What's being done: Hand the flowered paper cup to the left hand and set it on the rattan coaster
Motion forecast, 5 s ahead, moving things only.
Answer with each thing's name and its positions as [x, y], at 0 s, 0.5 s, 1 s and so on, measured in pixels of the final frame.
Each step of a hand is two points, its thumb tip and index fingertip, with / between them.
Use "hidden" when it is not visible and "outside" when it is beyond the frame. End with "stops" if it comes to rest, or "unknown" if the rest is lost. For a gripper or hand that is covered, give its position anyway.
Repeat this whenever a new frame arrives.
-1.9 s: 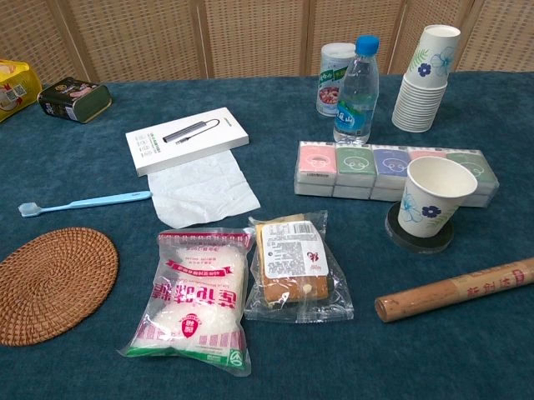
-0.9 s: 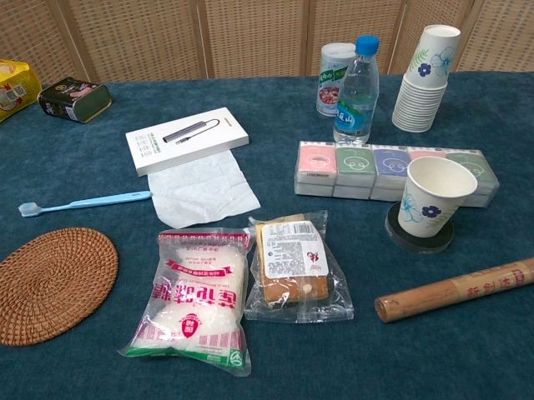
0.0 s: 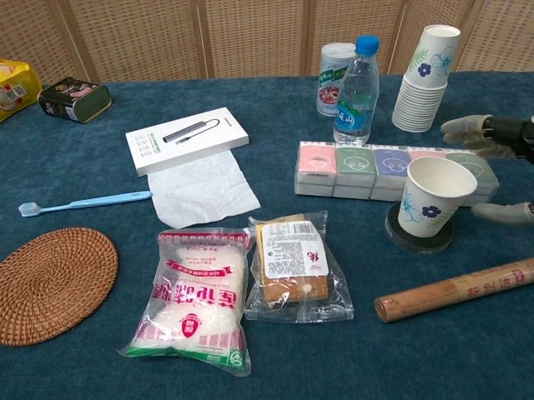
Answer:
flowered paper cup: [435, 196] [435, 196] [439, 196] [436, 190] [385, 169] [301, 157] [247, 152] [217, 160] [206, 175] [207, 183] [207, 183]
right robot hand: [473, 209]/[442, 128] [447, 213]/[419, 137] [429, 201]/[408, 149] [418, 190]/[400, 146] [365, 163]/[345, 123] [275, 151]/[261, 114] [219, 149]/[211, 110] [190, 161]/[186, 120] [189, 182]/[182, 124] [214, 194]/[201, 117] [285, 148]/[274, 66]

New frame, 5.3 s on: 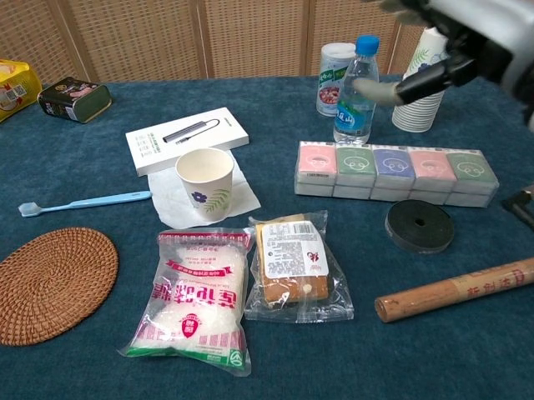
flowered paper cup: [207, 183] [207, 183] [207, 183] [207, 182] [206, 179] [195, 165] [99, 194] [22, 235] [16, 249] stops
left robot hand: outside [69, 149]/[102, 85] [166, 182]/[195, 126] [205, 192]/[233, 144] [213, 186]/[242, 151] [203, 170]/[230, 145] [98, 207]/[147, 169] [15, 250]/[63, 205] [8, 269]/[68, 201] [7, 237]/[61, 162] outside
right robot hand: [355, 84]/[357, 0] [465, 91]/[488, 0] outside outside outside outside outside [523, 112]/[532, 2] outside outside outside

